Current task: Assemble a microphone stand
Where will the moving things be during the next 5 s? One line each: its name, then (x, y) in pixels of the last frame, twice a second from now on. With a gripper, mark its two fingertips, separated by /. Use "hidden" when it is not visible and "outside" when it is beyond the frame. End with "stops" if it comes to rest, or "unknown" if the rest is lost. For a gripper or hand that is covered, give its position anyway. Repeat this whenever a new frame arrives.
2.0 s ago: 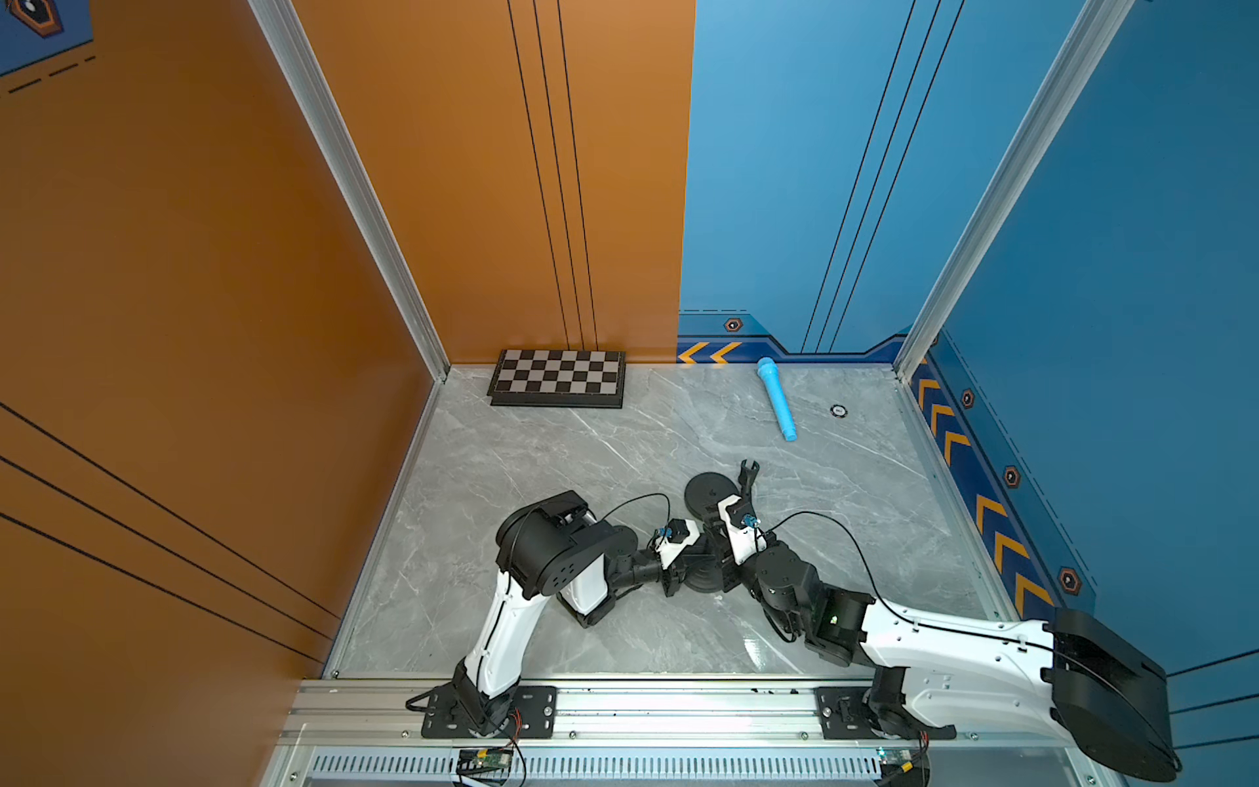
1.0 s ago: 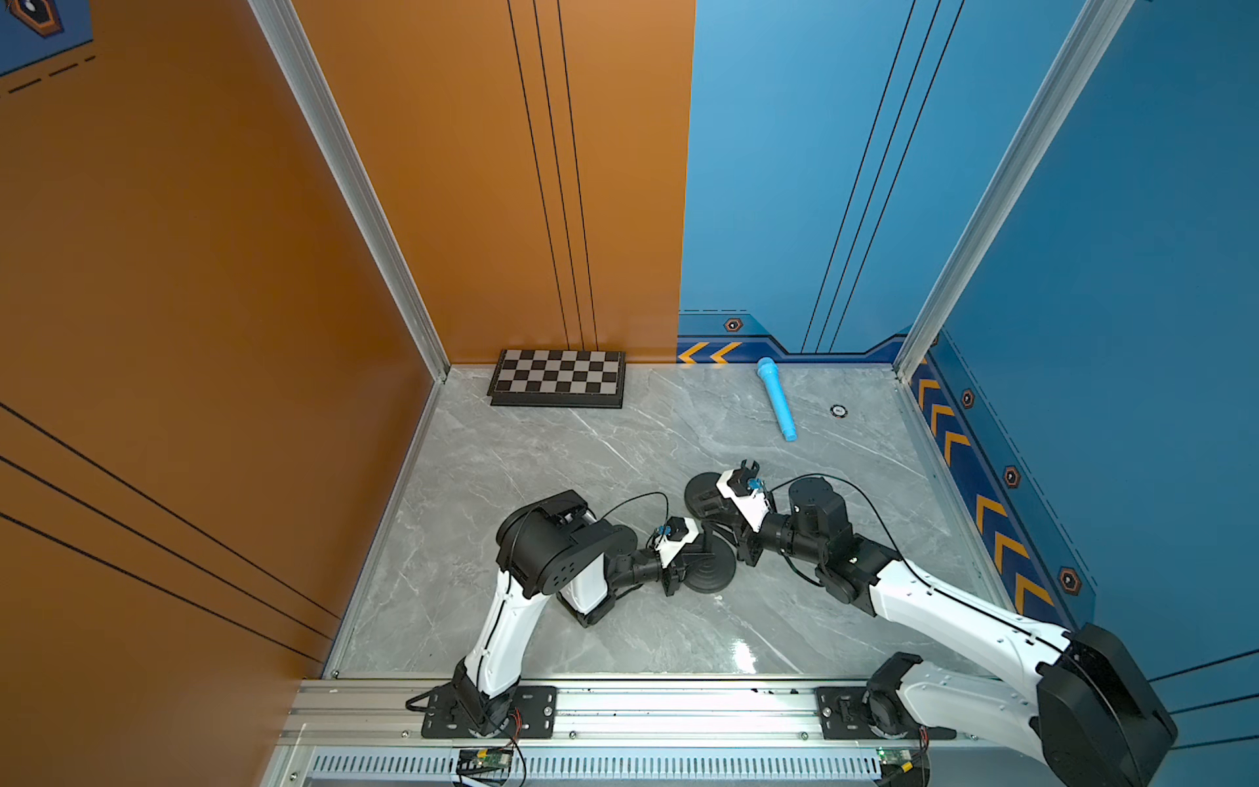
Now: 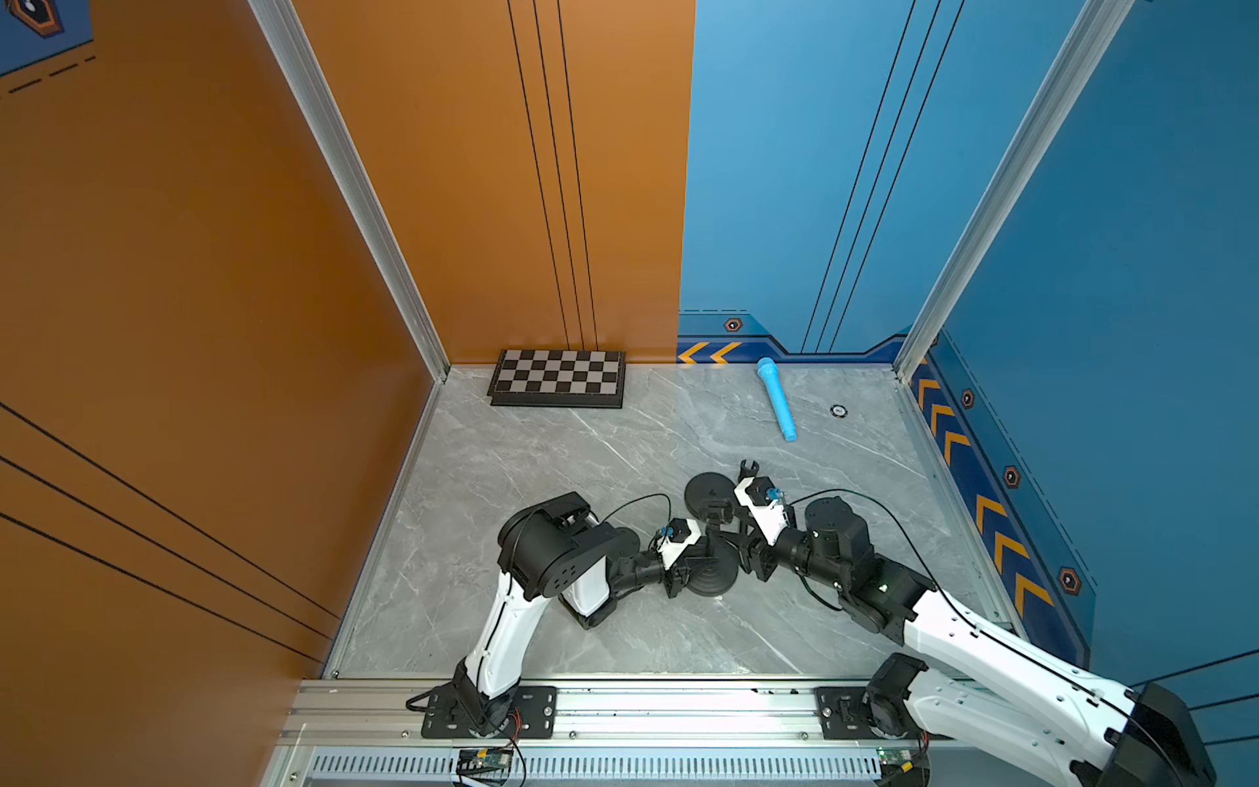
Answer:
black stand pole with clip: (722, 537) (726, 548) (738, 568) (753, 588) (753, 588) (753, 588) (746, 612) (732, 620) (732, 620) (732, 622) (740, 598)
robot's left gripper: (711, 548)/(717, 561) (711, 548)/(717, 563) (711, 551)/(712, 552) (711, 551)/(712, 552) (711, 551)/(711, 552) (709, 550)/(709, 551) (708, 550)/(709, 551) (708, 550)/(709, 552) (708, 549)/(710, 553) (683, 542)/(692, 556) (687, 543)/(702, 598)
robot's right gripper: (713, 533)/(731, 511) (722, 526)/(724, 524) (743, 525)/(763, 515) (773, 523)/(806, 518) (759, 571)/(803, 558) (759, 599)/(803, 594) (760, 594)/(803, 596) (737, 624)/(778, 610) (715, 640)/(744, 628) (723, 637)/(735, 632) (733, 598)/(744, 600)

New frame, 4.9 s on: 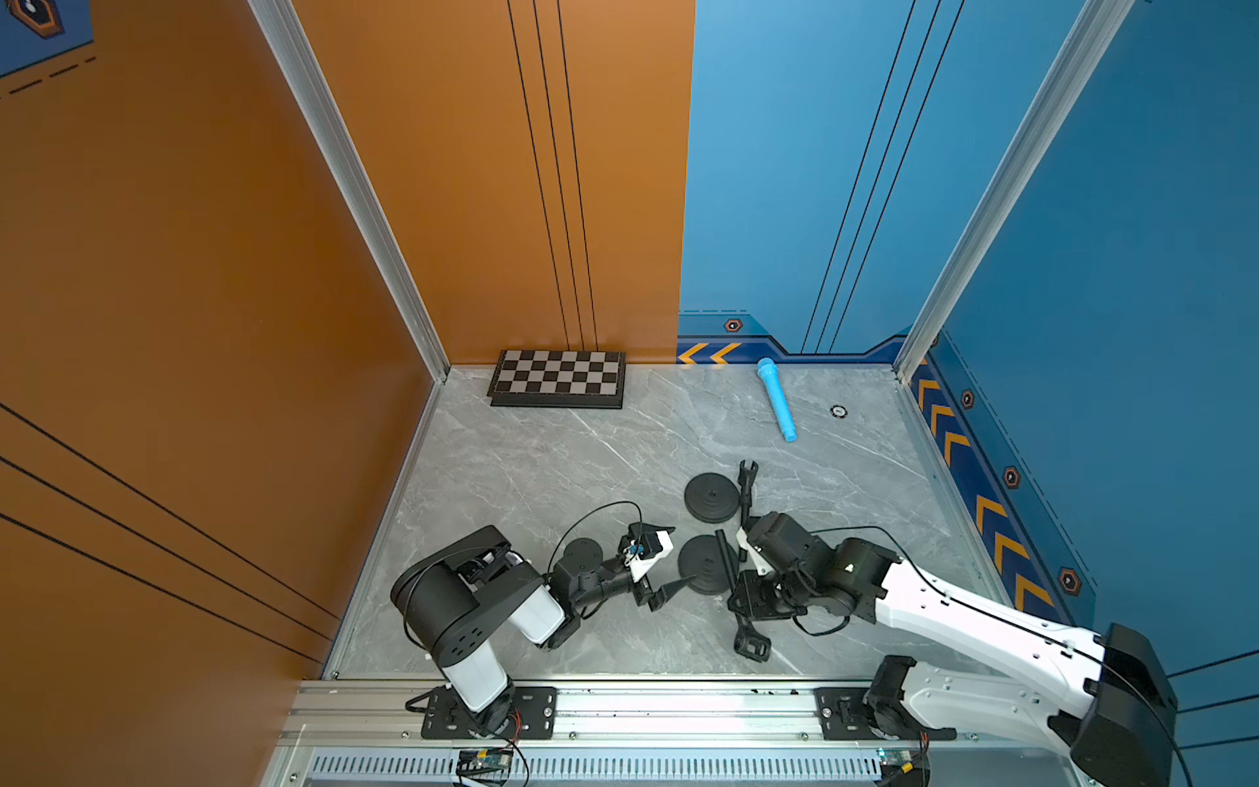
black stand pole with clip: (740, 596) (740, 607) (743, 607) (742, 586) (736, 544) (732, 527) (730, 527) (728, 527) stops
robot's left gripper: (675, 531)/(695, 576) (714, 550)/(722, 607) (723, 565)/(725, 589) (728, 571)/(728, 581) (731, 551)/(733, 561) (728, 541)/(730, 550) (731, 542)/(733, 552) (731, 542)/(733, 552) (716, 521)/(728, 559) (711, 515)/(723, 545) (714, 524)/(721, 543)
robot's right gripper: (730, 606)/(742, 605) (725, 615)/(736, 621) (727, 611)/(738, 617) (730, 585)/(746, 596) (797, 515)/(817, 519) (744, 561)/(762, 522) (732, 526)/(745, 505) (726, 518)/(732, 508) (716, 543)/(722, 534) (714, 523)/(721, 514) (712, 523)/(719, 514)

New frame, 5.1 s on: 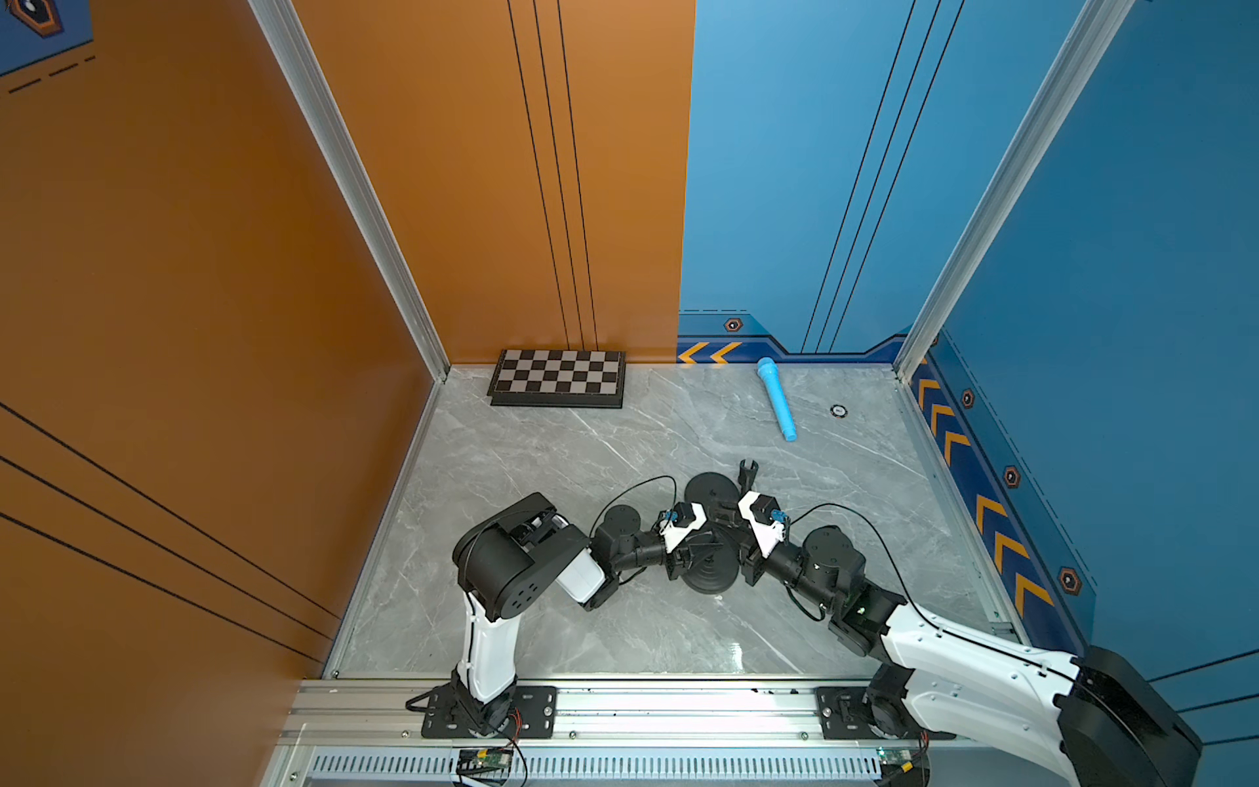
robot's right gripper: (713, 524)/(721, 516) (716, 531)/(723, 523) (715, 529)/(722, 521) (708, 531)/(715, 522) (702, 530)/(710, 522) (706, 535)/(714, 526) (705, 549)/(719, 533) (704, 544)/(718, 524) (693, 519)/(700, 510) (693, 524)/(703, 519) (702, 525)/(719, 503)

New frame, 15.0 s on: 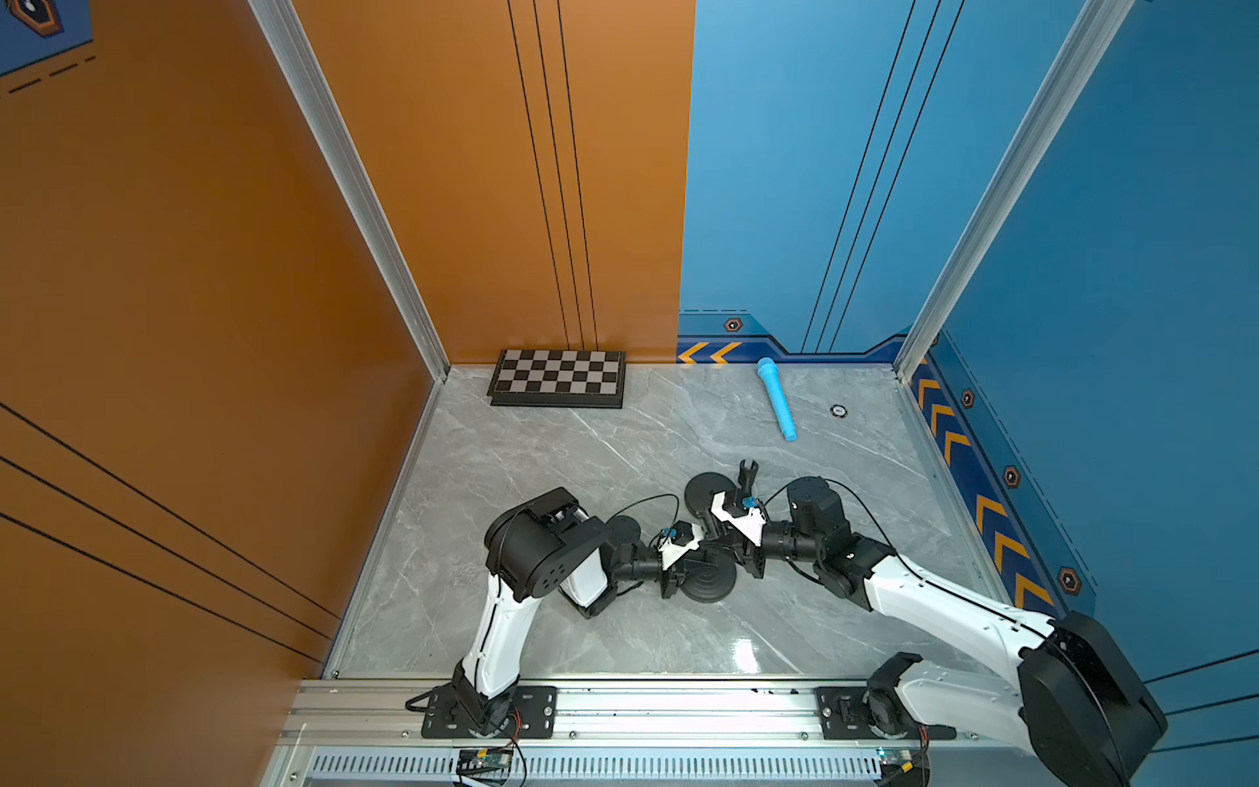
robot's right gripper: (700, 541)/(703, 531) (700, 535)/(709, 527) (709, 525)/(725, 514) (709, 537)/(719, 517) (699, 530)/(706, 522) (697, 520)/(707, 516) stops

